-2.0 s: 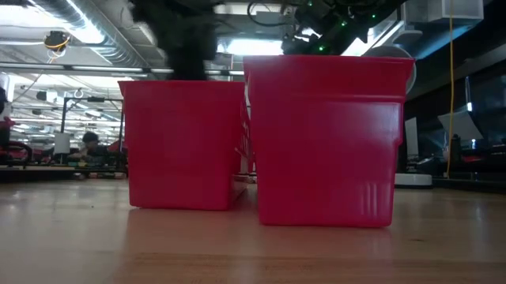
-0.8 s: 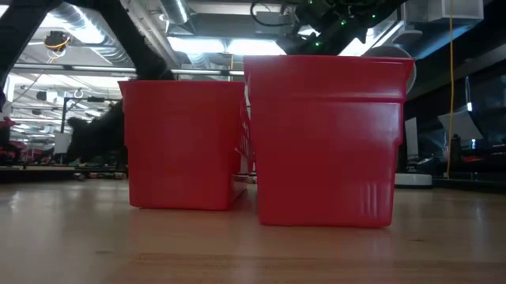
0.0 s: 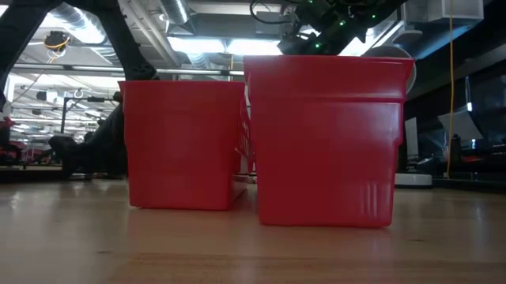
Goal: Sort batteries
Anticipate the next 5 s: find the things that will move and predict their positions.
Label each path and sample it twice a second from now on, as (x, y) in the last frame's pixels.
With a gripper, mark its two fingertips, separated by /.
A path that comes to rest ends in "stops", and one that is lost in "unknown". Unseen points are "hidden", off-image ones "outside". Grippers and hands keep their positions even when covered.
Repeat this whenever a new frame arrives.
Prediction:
robot's left gripper: (83, 176)/(65, 177) (83, 180)/(75, 180) (103, 172)/(100, 173) (126, 142)/(124, 142) (197, 81)/(196, 79) (261, 75)/(260, 70) (286, 81)/(285, 69) (279, 78)/(278, 62) (228, 111)/(230, 107) (222, 155)/(223, 154) (234, 170)/(235, 171)
robot's right gripper: (272, 92)/(278, 96) (272, 92)/(278, 96) (272, 92)/(278, 96) (272, 92)/(278, 96) (277, 90)/(283, 94) (304, 83)/(309, 86) (308, 84)/(311, 87) (306, 83)/(309, 85) (294, 72)/(299, 76) (283, 56)/(289, 63) (283, 56)/(290, 63)

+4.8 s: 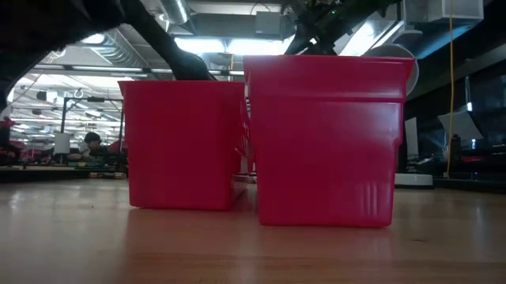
red plastic bin: (183, 145) (183, 145) (183, 145) (183, 145) (183, 145) (183, 145) (183, 145) (183, 145) (183, 145) (183, 145) (171, 144)
red plastic bin: (327, 140) (327, 140) (327, 140) (327, 140) (327, 140) (327, 140) (327, 140) (327, 140) (327, 140) (327, 140) (308, 139)
robot's left gripper: (232, 165)/(233, 166) (229, 180)/(230, 181) (227, 185)/(227, 185) (237, 148)/(237, 148) (264, 108)/(263, 107) (277, 103)/(277, 100) (273, 108)/(273, 97) (231, 114)/(240, 104) (245, 111)/(259, 102) (245, 116)/(259, 109) (247, 141)/(262, 136)
robot's right gripper: (283, 56)/(290, 63) (283, 56)/(290, 63) (282, 55)/(289, 62) (283, 57)/(289, 64) (284, 58)/(289, 63) (283, 58)/(288, 62) (282, 56)/(287, 61) (287, 63)/(291, 67) (288, 65)/(292, 69) (293, 69)/(297, 73) (294, 68)/(297, 73)

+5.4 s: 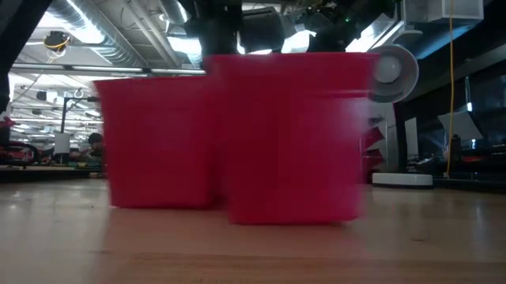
red plastic bin: (293, 137) (113, 139) (90, 137) (85, 133) stops
robot's left gripper: (233, 154)/(244, 151) (168, 145)/(169, 146) (146, 139)/(147, 139) (112, 142)/(113, 142) (114, 147)/(126, 146) (129, 106)/(147, 97) (148, 74)/(158, 65) (156, 81)/(164, 71) (163, 86)/(172, 75) (167, 86)/(176, 74) (167, 86)/(176, 74)
robot's right gripper: (296, 70)/(299, 75) (300, 69)/(302, 73) (306, 72)/(307, 77) (305, 71)/(306, 76) (294, 61)/(295, 66) (265, 62)/(269, 68) (220, 96)/(227, 99) (241, 154)/(249, 155) (248, 172)/(256, 172) (250, 174)/(259, 175) (250, 174)/(258, 175)

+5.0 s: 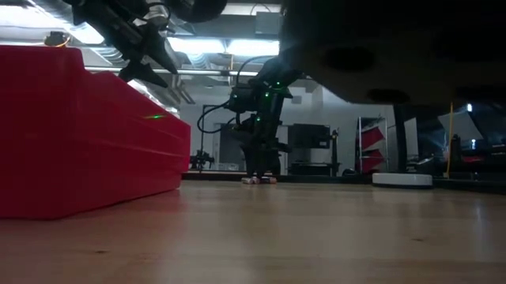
black and copper battery: (265, 180) (265, 180) (265, 180) (265, 180) (265, 180) (265, 180) (263, 181) (259, 182) (249, 182) (239, 184) (225, 185)
black and copper battery: (260, 180) (260, 180) (260, 180) (260, 180) (260, 180) (260, 180) (258, 180) (254, 180) (246, 182) (237, 183) (228, 184)
orange and silver battery: (251, 181) (251, 180) (252, 180) (252, 180) (252, 180) (252, 180) (246, 180) (235, 181) (213, 181) (192, 181) (182, 181)
orange and silver battery: (253, 179) (253, 179) (253, 179) (253, 179) (253, 179) (253, 179) (247, 179) (236, 180) (216, 180) (200, 181) (194, 181)
robot's left gripper: (167, 86)/(176, 74) (167, 86)/(175, 75) (167, 86)/(175, 74) (168, 85)/(176, 73) (166, 86)/(174, 75) (168, 84)/(177, 72) (168, 85)/(177, 72) (169, 84)/(176, 73) (198, 121)/(197, 114) (192, 168)/(184, 169) (187, 187)/(181, 190)
robot's right gripper: (250, 174)/(258, 175) (251, 172)/(259, 174) (245, 166)/(253, 167) (247, 159)/(255, 159) (271, 157)/(272, 157) (269, 168)/(269, 168) (265, 178)/(265, 178) (249, 135)/(249, 135) (238, 36)/(238, 36) (282, 2)/(282, 2) (298, 4)/(298, 4)

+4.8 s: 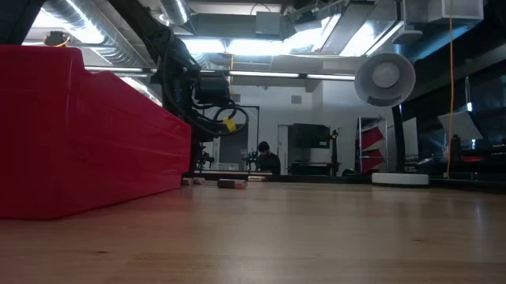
black and copper battery: (232, 185) (215, 186) (200, 188) (186, 189) (171, 191) stops
black and copper battery: (232, 184) (221, 185) (207, 187) (194, 189) (181, 191) stops
robot's left gripper: (188, 185)/(179, 189) (188, 183)/(186, 184) (186, 117)/(185, 117) (118, 84)/(118, 82) (80, 128)/(82, 127) (88, 132)/(95, 126) (133, 96)/(140, 91) (125, 145)/(135, 144) (177, 145)/(171, 144) (194, 174)/(184, 177) (192, 180)/(184, 183)
robot's right gripper: (295, 4)/(295, 4) (302, 3)/(302, 3) outside outside (305, 6)/(305, 6) (299, 5)/(299, 5) (282, 11)/(282, 11) (282, 11)/(282, 11) (286, 16)/(286, 16) stops

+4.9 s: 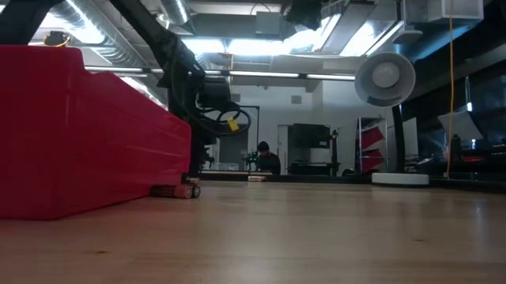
orange and silver battery: (191, 181) (194, 169) hidden hidden hidden hidden hidden hidden hidden hidden hidden
robot's left gripper: (194, 180)/(184, 183) (190, 180)/(188, 180) (174, 122)/(174, 122) (110, 109)/(111, 108) (78, 115)/(80, 113) (74, 114)/(75, 112) (75, 114)/(81, 106) (145, 90)/(153, 85) (120, 150)/(132, 150) (129, 155)/(143, 155) (137, 155)/(141, 157)
robot's right gripper: (289, 15)/(289, 16) (288, 15)/(288, 15) (288, 15)/(288, 16) (284, 13)/(284, 14) (283, 34)/(283, 35) (284, 51)/(284, 51) (295, 46)/(295, 46) (285, 43)/(285, 44) (282, 47)/(282, 48) (285, 51)/(285, 52) (287, 52)/(287, 52)

